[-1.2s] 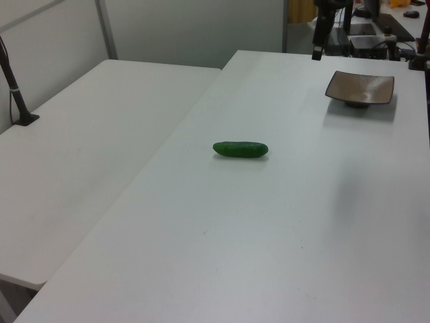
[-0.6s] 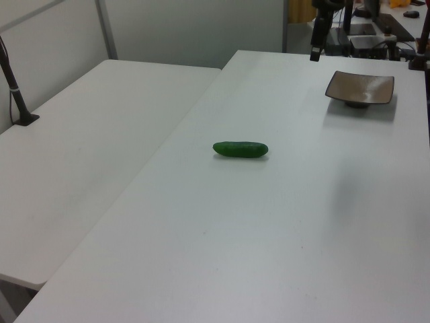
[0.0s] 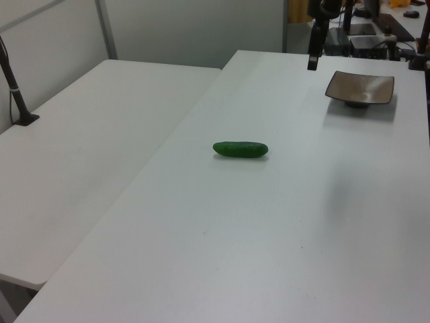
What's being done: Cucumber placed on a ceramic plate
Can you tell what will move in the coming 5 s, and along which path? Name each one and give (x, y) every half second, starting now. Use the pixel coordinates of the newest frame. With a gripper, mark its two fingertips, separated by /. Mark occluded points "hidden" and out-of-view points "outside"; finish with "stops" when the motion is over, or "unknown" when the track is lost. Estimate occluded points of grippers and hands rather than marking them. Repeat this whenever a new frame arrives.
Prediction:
green cucumber: (241, 149) (241, 149) (241, 149) (241, 149) (241, 149) (241, 149) (240, 150) (238, 146) (236, 121) (255, 92) (294, 71)
gripper: (316, 59)/(311, 71) (288, 74)/(281, 85) (258, 91)/(250, 104) (246, 114)/(237, 127) (242, 127)/(234, 142) (240, 135)/(233, 151) (241, 143)/(235, 159) (238, 148)/(236, 156) (233, 120)/(230, 127) (253, 92)/(249, 97) (293, 76)/(289, 81)

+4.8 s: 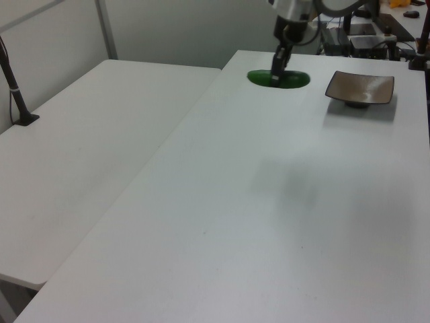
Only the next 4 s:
green cucumber: (279, 79) (316, 60) (344, 51) (356, 70) (360, 84) (359, 90) stops
gripper: (278, 81)/(275, 86) (312, 62)/(310, 67) (346, 51)/(345, 56) (359, 66)/(359, 72) (358, 85)/(358, 91) (359, 75)/(359, 87) (357, 42)/(357, 53) (348, 22)/(341, 31) (332, 33)/(321, 43)

